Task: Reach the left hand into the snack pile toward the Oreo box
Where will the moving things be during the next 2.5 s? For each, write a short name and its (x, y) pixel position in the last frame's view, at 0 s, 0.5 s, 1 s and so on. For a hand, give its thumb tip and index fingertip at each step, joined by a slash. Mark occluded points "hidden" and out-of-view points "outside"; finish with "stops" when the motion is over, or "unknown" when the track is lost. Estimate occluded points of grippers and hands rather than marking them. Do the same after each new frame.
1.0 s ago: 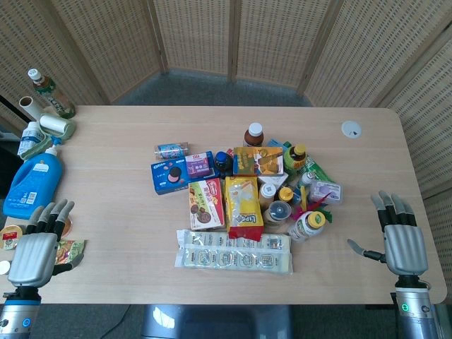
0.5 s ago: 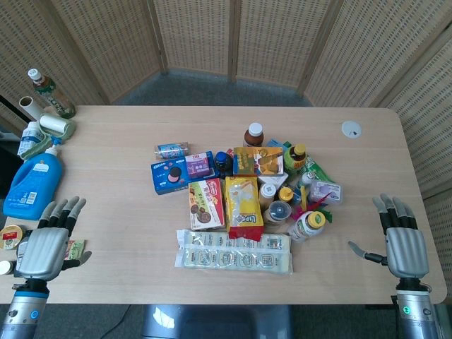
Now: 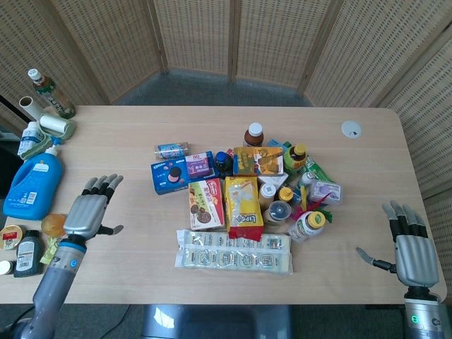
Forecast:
small purple packet: (198, 165) (198, 165) (198, 165) (201, 165) (191, 165) (184, 160)
left robot hand: (122, 226)/(122, 177) (160, 199)/(160, 153) (186, 186)/(189, 143) (204, 183)/(205, 150) (197, 175)/(196, 150) (191, 168)/(187, 141)
right robot hand: (357, 248)/(384, 204) (372, 255)/(404, 213) (392, 263)/(429, 224) (407, 272)/(451, 236) (408, 271)/(451, 235) (395, 266)/(434, 229)

